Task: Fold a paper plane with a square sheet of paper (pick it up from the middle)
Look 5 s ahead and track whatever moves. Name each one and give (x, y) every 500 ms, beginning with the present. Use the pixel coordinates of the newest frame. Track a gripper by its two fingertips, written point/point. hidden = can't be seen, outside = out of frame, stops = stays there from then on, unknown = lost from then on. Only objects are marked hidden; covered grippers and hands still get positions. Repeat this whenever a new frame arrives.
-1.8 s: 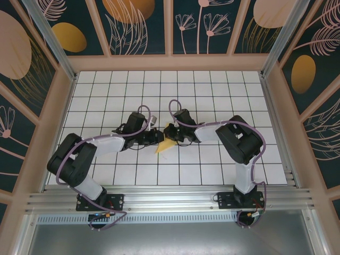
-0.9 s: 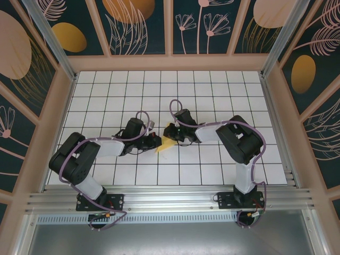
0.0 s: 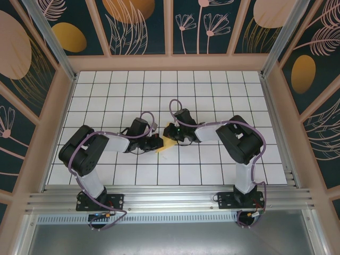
robot's right gripper: (165, 134)/(166, 135) (165, 134)/(166, 135) (165, 134)/(166, 135) (165, 134)/(166, 135) (165, 134)/(166, 135) (165, 134)/(166, 135) (165, 133)/(166, 134) (166, 130)/(167, 130) (165, 137)/(166, 137) (171, 131)/(172, 131) (177, 125)/(178, 125)

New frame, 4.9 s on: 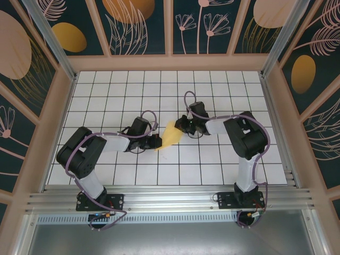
robot's left gripper: (161, 144)/(161, 144) (161, 143)/(162, 143) (161, 143)/(162, 143) (161, 143)/(162, 143) (161, 143)/(162, 143) (161, 143)/(162, 143) (161, 143)/(162, 143) (164, 135)/(165, 134) (169, 137)/(171, 136) (167, 140)/(169, 139) (161, 145)/(163, 145)
robot's right gripper: (176, 126)/(177, 126) (182, 120)/(183, 121) (178, 115)/(179, 116) (169, 133)/(169, 133) (178, 126)/(179, 126) (187, 121)/(188, 121) (171, 125)/(172, 126) (173, 128)/(174, 128) stops

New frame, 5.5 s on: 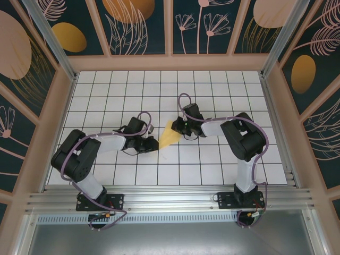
robot's left gripper: (157, 149)/(159, 148) (151, 139)/(154, 139) (154, 133)/(161, 132) (156, 134)/(162, 134) (157, 135)/(162, 134) (160, 136)/(165, 136) (160, 136)/(165, 136) (162, 138)/(166, 137) (163, 140)/(167, 140) stops
robot's right gripper: (173, 128)/(174, 128) (172, 127)/(173, 128) (179, 128)/(183, 130) (178, 134)/(183, 137) (177, 135)/(182, 139) (176, 135)/(180, 139) (175, 134)/(179, 138) (179, 135)/(183, 140) (178, 137)/(182, 141) (177, 134)/(181, 139) (181, 134)/(185, 139)

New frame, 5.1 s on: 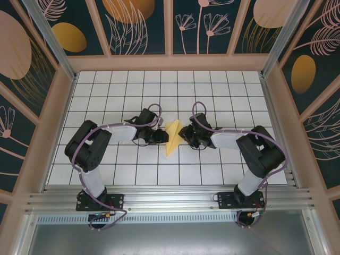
yellow paper sheet: (173, 136) (173, 136) (172, 136) (172, 136) (171, 136) (171, 135) (174, 131) (189, 120) (178, 135) (171, 137) (170, 138)
robot's left gripper: (164, 142)/(168, 141) (164, 142)/(168, 141) (164, 142)/(169, 141) (165, 142)/(168, 141) (164, 142)/(168, 141) (163, 142)/(167, 141) (154, 134)/(161, 133) (137, 126)/(146, 124) (119, 125)/(129, 120) (122, 129)/(134, 124) (138, 130)/(150, 126)
robot's right gripper: (181, 135)/(185, 139) (180, 135)/(185, 139) (175, 133)/(179, 137) (173, 134)/(177, 137) (170, 133)/(173, 135) (170, 133)/(171, 134) (172, 129)/(172, 130) (190, 121)/(190, 121) (176, 135)/(178, 134) (162, 133)/(174, 132) (184, 131)/(188, 132)

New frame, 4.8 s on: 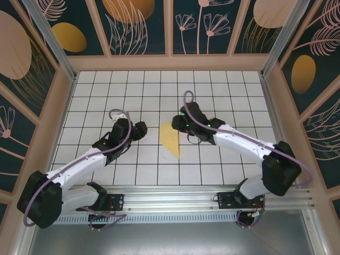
robot's left gripper: (131, 129)/(143, 125) (140, 130)/(153, 126) (133, 130)/(147, 123) (141, 131)/(155, 125) (149, 135)/(161, 129) (156, 136)/(166, 130) (161, 137)/(168, 133) (167, 139)/(168, 138) stops
robot's right gripper: (175, 122)/(183, 124) (181, 134)/(185, 136) (177, 137)/(180, 138) (176, 140)/(177, 140) (176, 140)/(177, 140) (178, 142)/(179, 142) (178, 142)/(179, 142) (178, 142)/(179, 142) (177, 137)/(182, 138) (170, 149)/(175, 146) (170, 148)/(173, 146)

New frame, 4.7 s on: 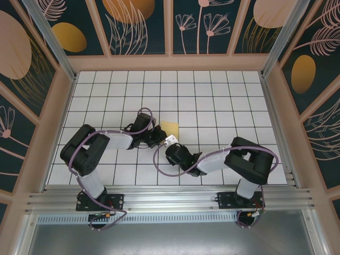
robot's left gripper: (167, 138)/(167, 138) (167, 136)/(167, 136) (167, 137)/(167, 137) (167, 137)/(168, 136) (158, 133)/(166, 128) (153, 129)/(161, 123) (161, 132)/(167, 128) (167, 134)/(173, 130) (170, 137)/(176, 133) stops
robot's right gripper: (170, 149)/(174, 147) (170, 147)/(174, 144) (171, 147)/(174, 145) (173, 145)/(173, 145) (174, 146)/(174, 146) (173, 145)/(174, 145) (174, 143)/(174, 143) (175, 146)/(175, 146) stops

